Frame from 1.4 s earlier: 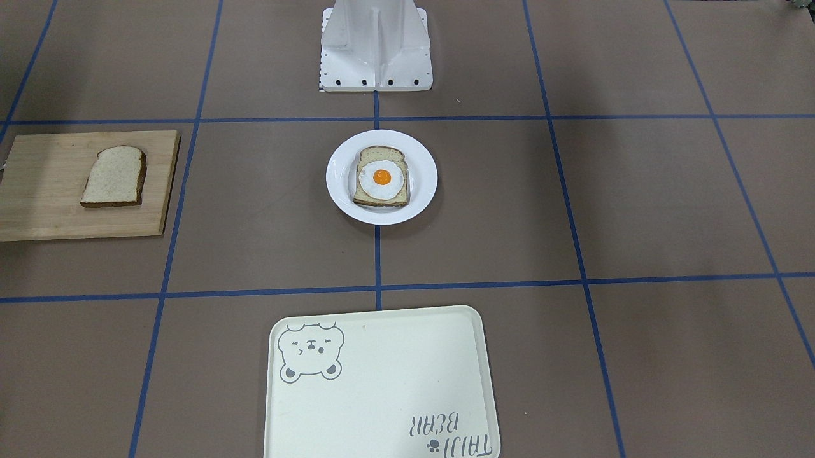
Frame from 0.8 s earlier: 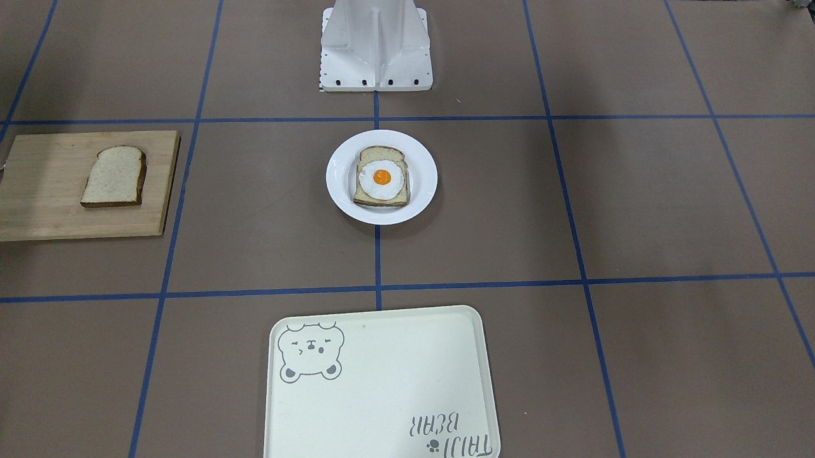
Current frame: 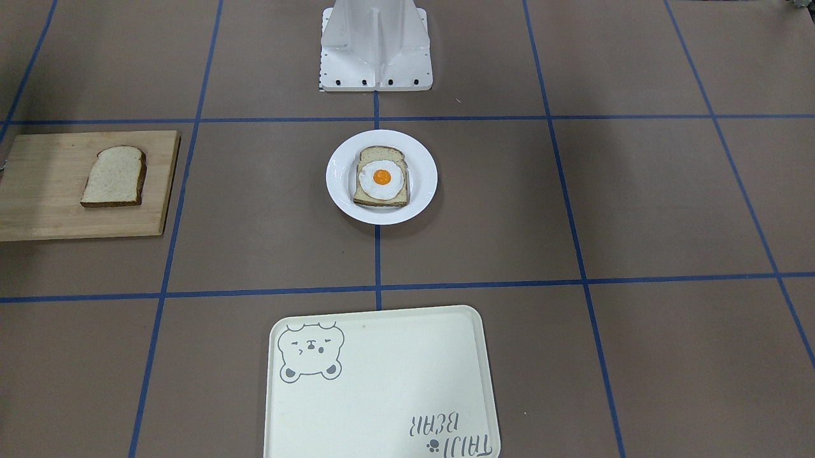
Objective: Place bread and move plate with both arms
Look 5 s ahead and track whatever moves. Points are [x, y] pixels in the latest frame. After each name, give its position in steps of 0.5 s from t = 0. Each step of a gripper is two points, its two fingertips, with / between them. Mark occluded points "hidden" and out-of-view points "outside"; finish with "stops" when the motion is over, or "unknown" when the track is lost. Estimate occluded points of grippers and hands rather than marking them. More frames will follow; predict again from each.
robot's right gripper: outside outside [26, 171]/outside [86, 178]/[53, 180] [104, 178]/[81, 180] [107, 175]/[88, 177] [105, 174]/[88, 176] [106, 174]/[99, 175] [106, 174]/[104, 174] [93, 166]/[91, 167] [80, 159]/[79, 159]

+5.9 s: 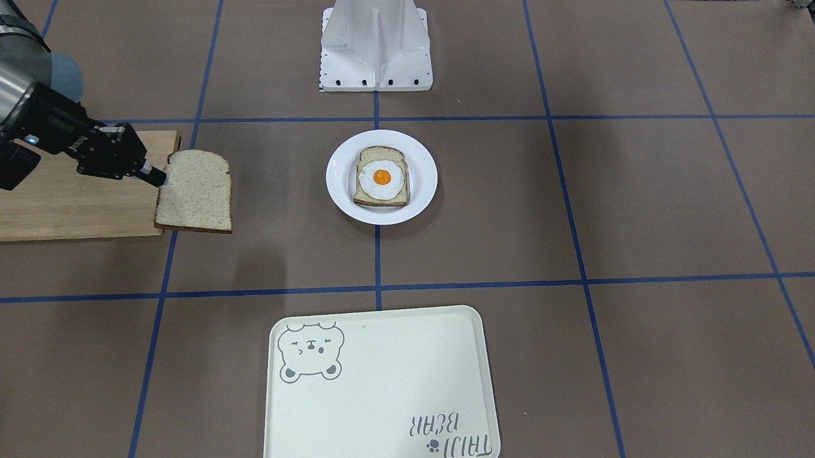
plain bread slice: [195, 192] [296, 183] [345, 179] [360, 178] [375, 177] [382, 177] stops
robot's left gripper: outside outside outside outside outside outside outside outside outside/[800, 161] [728, 195]/[686, 177] [621, 203]/[584, 184]
robot's right gripper: [164, 181]/[163, 182] [274, 175]/[273, 176] [350, 154]/[349, 155] [372, 151]/[371, 151] [363, 165]/[362, 166] [359, 178]/[356, 179] [351, 185]/[327, 196] [293, 196]/[249, 206] [110, 244]/[51, 252] outside outside

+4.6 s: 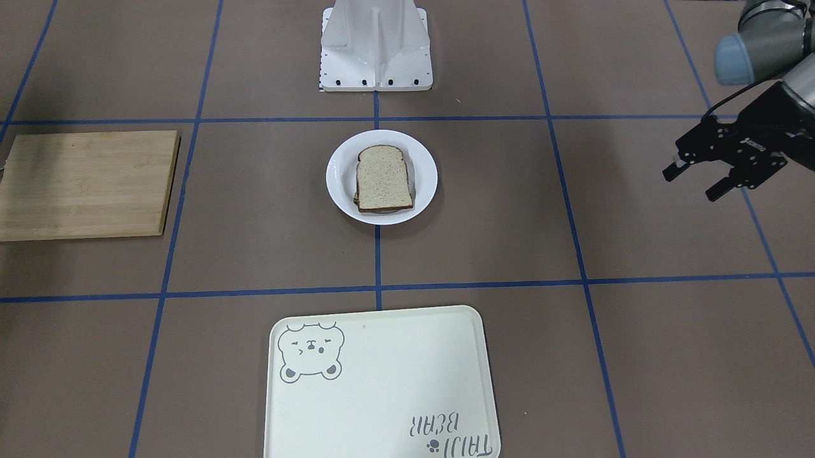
robot's left gripper: [704, 197]/[664, 179] [596, 204]/[559, 186] [511, 202]/[480, 184] [446, 170]/[420, 153] [433, 162]/[413, 148] [436, 163]/[417, 151] [434, 167]/[418, 158] [429, 167]/[416, 159] [422, 166]/[410, 158] [417, 165]/[410, 160] [413, 161]/[410, 159]

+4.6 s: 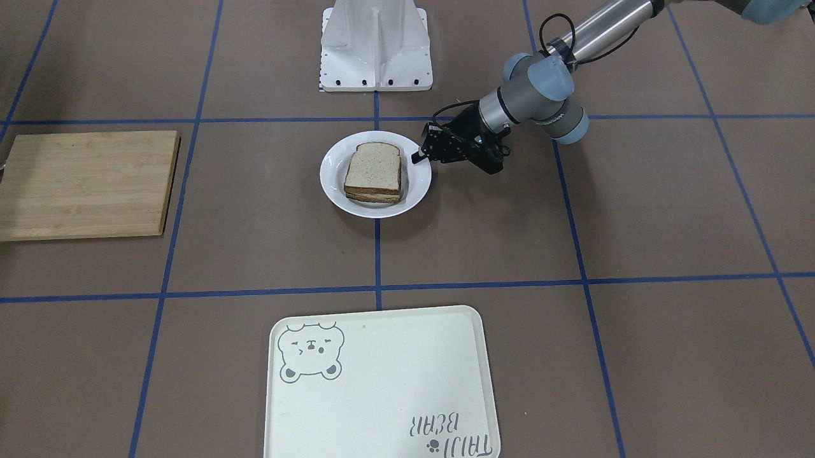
plain bread slice: [373, 169] [374, 182] [375, 196] [375, 229] [373, 284] [387, 350] [402, 409] [396, 405] stops
white round plate: [376, 174] [378, 186] [381, 199] [380, 228] [376, 276] [389, 337] [402, 393] [396, 390] stops
bread slice with fried egg: [374, 176] [377, 187] [381, 198] [381, 227] [378, 275] [389, 336] [402, 391] [395, 389] stops
robot's left gripper: [415, 164]/[411, 161] [413, 161]/[410, 159] [418, 171]/[416, 170] [417, 197]/[416, 197] [408, 234]/[408, 234] [425, 303]/[425, 304] [418, 340]/[417, 341] [404, 326]/[398, 332] [395, 287]/[368, 297] [454, 238]/[412, 238] [588, 238]/[534, 230]

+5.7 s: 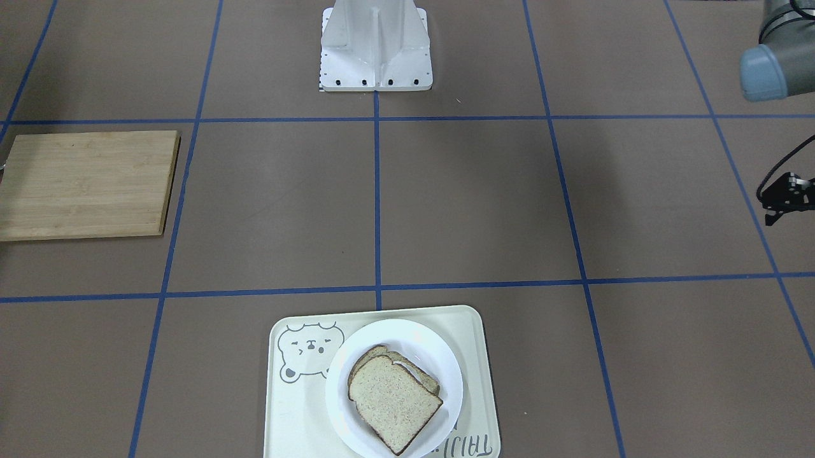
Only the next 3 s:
robot's left gripper: outside/[770, 221] outside outside stops

